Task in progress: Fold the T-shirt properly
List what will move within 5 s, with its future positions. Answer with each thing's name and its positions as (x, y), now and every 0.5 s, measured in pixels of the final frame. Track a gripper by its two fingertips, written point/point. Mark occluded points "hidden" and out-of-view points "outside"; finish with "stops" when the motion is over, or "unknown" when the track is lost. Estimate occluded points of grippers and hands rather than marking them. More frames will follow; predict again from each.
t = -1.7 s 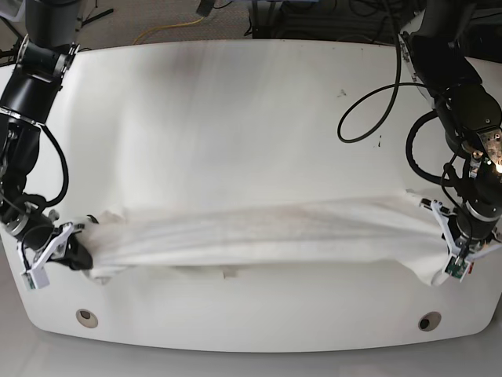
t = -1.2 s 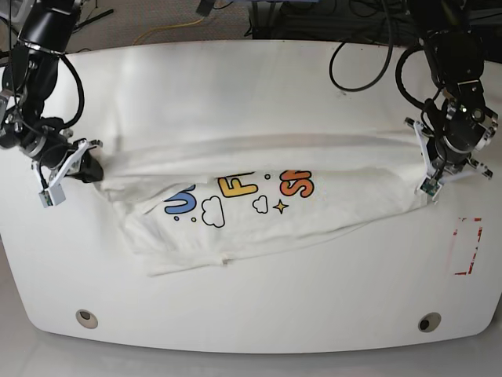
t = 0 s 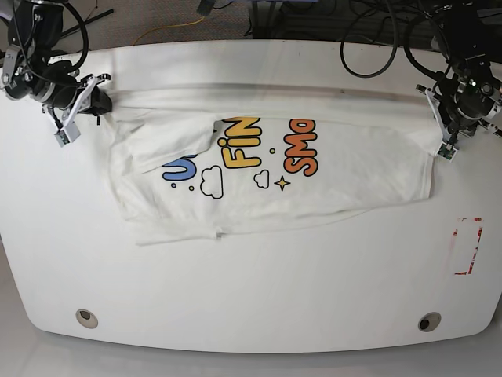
white printed T-shirt: (261, 157) (260, 153) (260, 150) (259, 147) (259, 147) (259, 147) (258, 145) (257, 144) (253, 140) (247, 135) (245, 133)
robot's left gripper: (448, 132)/(447, 132) (464, 129)/(437, 118) (465, 130)/(445, 122) (449, 126)/(432, 116) (391, 122)/(373, 97) (413, 115)/(392, 92) (406, 105)/(385, 84) (421, 98)/(400, 80) (443, 90)/(424, 75) (450, 114)/(430, 97) (404, 130)/(383, 113)
robot's right gripper: (106, 111)/(105, 112) (104, 111)/(102, 112) (104, 111)/(102, 111) (107, 112)/(105, 113) (106, 117)/(93, 120) (94, 114)/(70, 116) (133, 107)/(109, 109) (106, 98)/(83, 100) (95, 80)/(71, 82) (96, 98)/(68, 105) (94, 138)/(67, 141)

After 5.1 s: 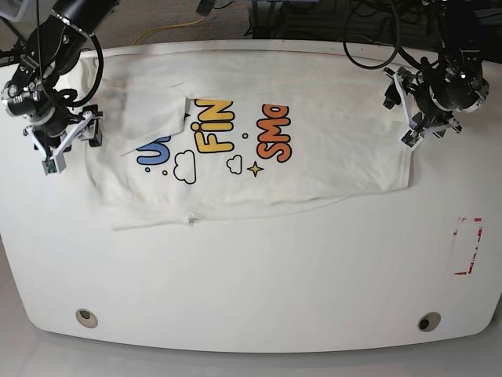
white printed T-shirt: (245, 133) (254, 132) (259, 127) (266, 128) (273, 128) (280, 126) (280, 126) (280, 126) (280, 126) (280, 126) (282, 138)
robot's left gripper: (406, 126)/(385, 110) (437, 107)/(416, 94) (444, 95)/(423, 82) (466, 106)/(444, 97) (472, 136)/(448, 128) (479, 150)/(455, 140) (460, 141)/(437, 130) (482, 163)/(458, 160) (455, 195)/(431, 197) (427, 194)/(416, 196) (440, 216)/(436, 216)
robot's right gripper: (94, 146)/(68, 149) (119, 194)/(96, 196) (137, 221)/(116, 222) (148, 214)/(128, 214) (161, 214)/(153, 214) (160, 215)/(159, 215) (161, 215)/(160, 215) (161, 214)/(160, 214) (160, 213)/(160, 213) (161, 213)/(160, 213) (151, 234)/(150, 234)

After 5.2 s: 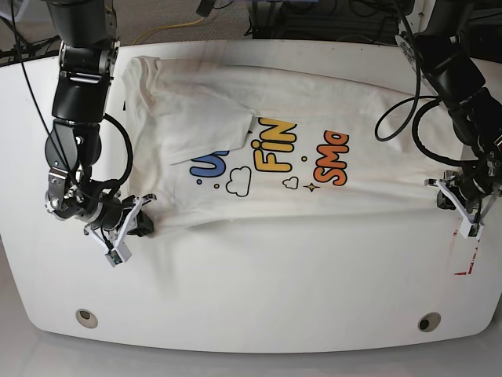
white printed T-shirt: (284, 145) (290, 136) (294, 120) (294, 107) (290, 102) (290, 101) (293, 102) (280, 130) (278, 147) (278, 147) (275, 149)
robot's left gripper: (445, 213)/(440, 212) (451, 200)/(446, 199) (457, 186)/(453, 185) (465, 162)/(460, 161) (463, 153)/(441, 143) (475, 182)/(451, 174) (461, 142)/(439, 135) (444, 143)/(423, 136) (449, 170)/(428, 166) (448, 145)/(425, 147) (425, 154)/(414, 154)
robot's right gripper: (148, 230)/(147, 230) (135, 208)/(134, 209) (144, 161)/(143, 162) (146, 111)/(145, 112) (138, 105)/(110, 116) (156, 131)/(130, 141) (162, 107)/(153, 110) (145, 152)/(137, 154) (138, 164)/(130, 166) stops

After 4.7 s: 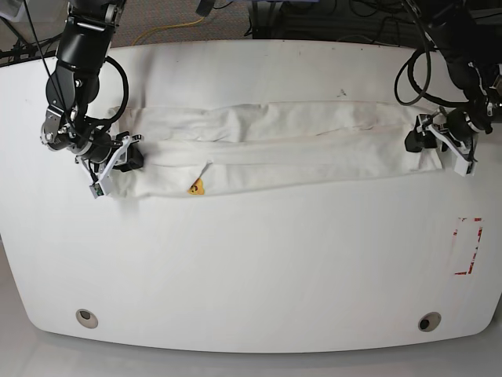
white printed T-shirt: (278, 147) (273, 151) (256, 154) (239, 155) (234, 155) (233, 155) (233, 155) (233, 155) (231, 157) (245, 162) (269, 168)
robot's left gripper: (437, 152)/(415, 153) (424, 153)/(420, 152) (338, 174)/(333, 170) (294, 183)/(290, 180) (268, 194)/(245, 173) (330, 206)/(305, 188) (348, 157)/(330, 148) (349, 154)/(331, 146) (344, 162)/(326, 153) (339, 158)/(321, 151) (333, 157)/(316, 150)
robot's right gripper: (139, 164)/(131, 165) (142, 165)/(134, 166) (143, 165)/(136, 166) (143, 165)/(136, 166) (143, 166)/(136, 168) (136, 187)/(119, 189) (104, 174)/(79, 166) (154, 164)/(130, 158) (145, 166)/(142, 165) (168, 185)/(164, 186) (249, 188)/(246, 190)

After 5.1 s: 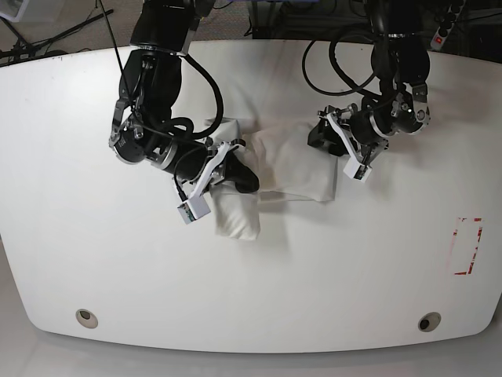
white printed T-shirt: (270, 169) (276, 167) (275, 163) (277, 162) (279, 161) (279, 161) (279, 161) (278, 159) (274, 159) (274, 159) (282, 160)
robot's left gripper: (331, 155)/(313, 148) (329, 155)/(312, 148) (331, 154)/(313, 147) (381, 152)/(362, 144) (417, 144)/(397, 138) (398, 159)/(378, 148) (326, 162)/(308, 146) (333, 145)/(316, 131) (364, 183)/(347, 171) (342, 172)/(324, 155) (330, 145)/(314, 132)
robot's right gripper: (253, 190)/(249, 191) (288, 180)/(285, 182) (305, 179)/(278, 190) (279, 166)/(250, 185) (324, 119)/(299, 143) (320, 145)/(292, 171) (247, 214)/(234, 220) (235, 205)/(223, 209) (217, 180)/(205, 188) (197, 197)/(185, 205) (204, 171)/(193, 179)

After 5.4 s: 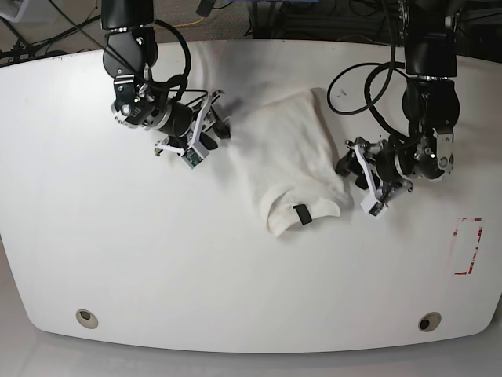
white printed T-shirt: (288, 160) (311, 165) (313, 166) (349, 171) (454, 158) (492, 138) (496, 131) stops
robot's left gripper: (354, 186)/(337, 175) (370, 220)/(351, 206) (306, 186)/(274, 171) (349, 178)/(319, 172) (471, 162)/(445, 156) outside/(478, 131) (447, 180)/(417, 166) (420, 167)/(390, 165) (400, 67)/(370, 65) outside outside
robot's right gripper: (224, 138)/(212, 147) (264, 123)/(253, 133) (206, 144)/(193, 152) (191, 148)/(179, 155) (190, 157)/(177, 165) (189, 157)/(176, 165) (161, 180)/(147, 187) (148, 159)/(134, 163) (137, 81)/(123, 84) outside outside

